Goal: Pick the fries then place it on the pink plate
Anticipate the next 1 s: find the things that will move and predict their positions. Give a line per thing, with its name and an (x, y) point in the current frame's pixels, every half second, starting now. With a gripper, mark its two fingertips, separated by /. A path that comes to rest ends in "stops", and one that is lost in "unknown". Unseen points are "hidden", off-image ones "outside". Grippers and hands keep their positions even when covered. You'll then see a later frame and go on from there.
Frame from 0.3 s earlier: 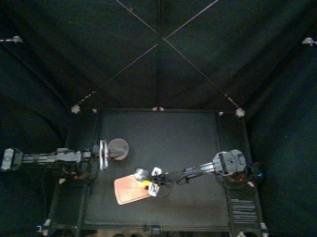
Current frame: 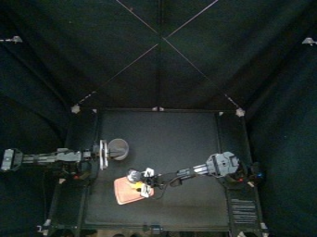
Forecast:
right gripper: (137, 190)/(136, 182) (138, 190)/(136, 180) (139, 177)/(141, 167)

